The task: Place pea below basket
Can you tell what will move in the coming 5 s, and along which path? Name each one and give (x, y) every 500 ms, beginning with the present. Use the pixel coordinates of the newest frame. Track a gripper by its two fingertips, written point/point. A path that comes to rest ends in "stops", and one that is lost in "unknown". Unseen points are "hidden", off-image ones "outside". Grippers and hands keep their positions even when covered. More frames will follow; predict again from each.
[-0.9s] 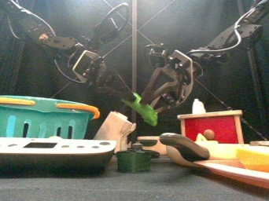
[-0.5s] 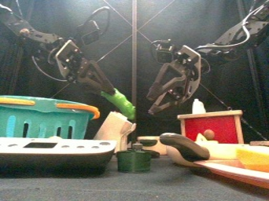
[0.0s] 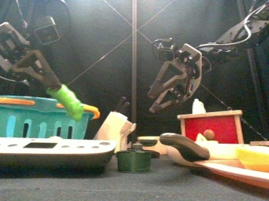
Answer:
green pea pod: (67, 101) (66, 85) (79, 62) (96, 46) (93, 53) (89, 59) (64, 67) (36, 84) (15, 108) (6, 121) (1, 129)
left gripper: (60, 88)/(54, 91) (58, 73)/(52, 77) (71, 52)/(65, 57) (90, 36)/(84, 41) (89, 43)/(83, 47) (88, 50)/(82, 53) (62, 55)/(55, 58) (32, 72)/(24, 75) (15, 91)/(8, 96) outside outside
right gripper: (150, 96)/(151, 111) (148, 105)/(150, 119) (147, 111)/(150, 124) (150, 112)/(153, 124) (155, 110)/(158, 123) (160, 109)/(163, 121) (159, 109)/(162, 121) (157, 111)/(159, 122) (155, 113)/(157, 123) stops

